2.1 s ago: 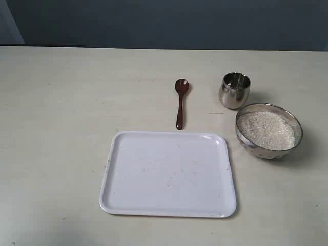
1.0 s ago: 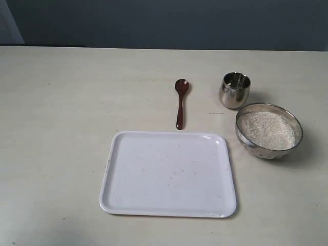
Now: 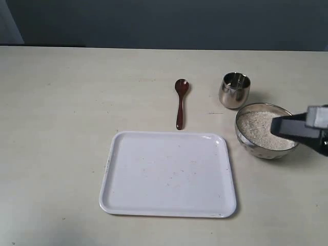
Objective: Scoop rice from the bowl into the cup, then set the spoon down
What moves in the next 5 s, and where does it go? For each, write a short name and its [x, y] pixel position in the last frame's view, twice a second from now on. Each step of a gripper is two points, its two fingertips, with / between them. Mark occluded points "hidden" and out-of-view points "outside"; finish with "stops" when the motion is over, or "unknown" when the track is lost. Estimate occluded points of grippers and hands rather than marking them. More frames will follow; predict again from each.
dark red wooden spoon: [181, 104] [181, 104] [181, 104] [181, 104] [181, 104] [181, 101] [182, 91] [192, 81] [218, 78] [256, 85] [295, 91]
robot's right gripper: [268, 128]/[268, 128] [187, 101]/[187, 101] [174, 99]/[174, 99] [171, 111]/[185, 108] [171, 111]/[186, 109] [176, 117]/[183, 116] [180, 117]/[187, 114] [200, 92]/[207, 88] [229, 85]/[236, 79] [273, 96]/[280, 88] [327, 108]/outside

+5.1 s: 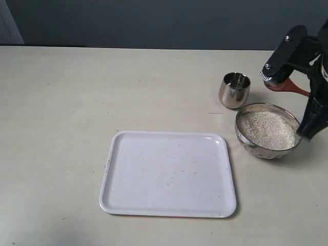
dark red wooden spoon: [302, 92] [305, 114] [298, 125] hidden hidden hidden [281, 138] [280, 140] [279, 142] [278, 143] [283, 134]
steel bowl of rice: [269, 130] [269, 130] [269, 130] [269, 130] [267, 130] [265, 130] [262, 129] stops
robot's right gripper: outside outside [327, 136]/outside [319, 130]/[321, 120] [311, 136]/[313, 126] [301, 150]/[303, 141] [303, 152]/[305, 143] [298, 154]/[302, 145] [297, 157]/[302, 148] [293, 161]/[299, 154] [300, 154]/[308, 146]

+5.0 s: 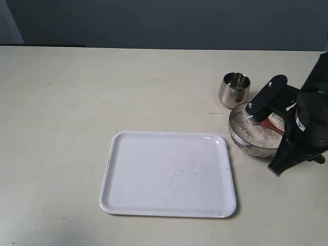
dark red wooden spoon: [283, 134] [283, 132] [273, 100] [272, 89] [272, 83] [265, 85] [270, 79] [271, 82] [270, 79] [269, 78] [271, 81]
robot's right gripper: [300, 154]/[308, 146] [297, 151]/[306, 145] [290, 120]/[298, 115] [278, 102]/[285, 98] [286, 97]/[293, 92] [279, 100]/[285, 94] [285, 93]/[291, 86] [287, 94]/[292, 87] [287, 92]/[292, 84] [284, 90]/[289, 82] [290, 97]/[294, 89]

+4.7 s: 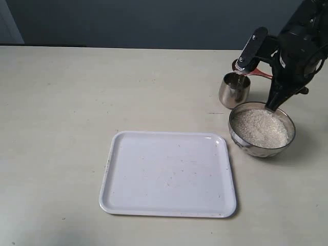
dark red wooden spoon: [270, 77] [272, 84] [272, 80] [272, 76] [272, 77] [262, 73] [220, 108] [179, 149] [175, 164] [174, 169] [174, 169]
robot's right gripper: [286, 89]/[290, 81] [289, 95]/[293, 87] [292, 90]/[297, 82] [288, 90]/[292, 82] [290, 92]/[294, 83] [284, 87]/[290, 79] [226, 123]/[231, 115] [197, 165]/[200, 156] [188, 177]/[195, 164] [203, 176]/[204, 175] [228, 112]/[229, 111]

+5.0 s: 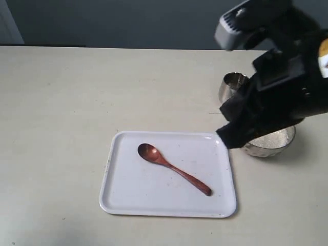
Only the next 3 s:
robot's right gripper: [228, 112]/[229, 111] [275, 96]/[275, 96] outside outside stops

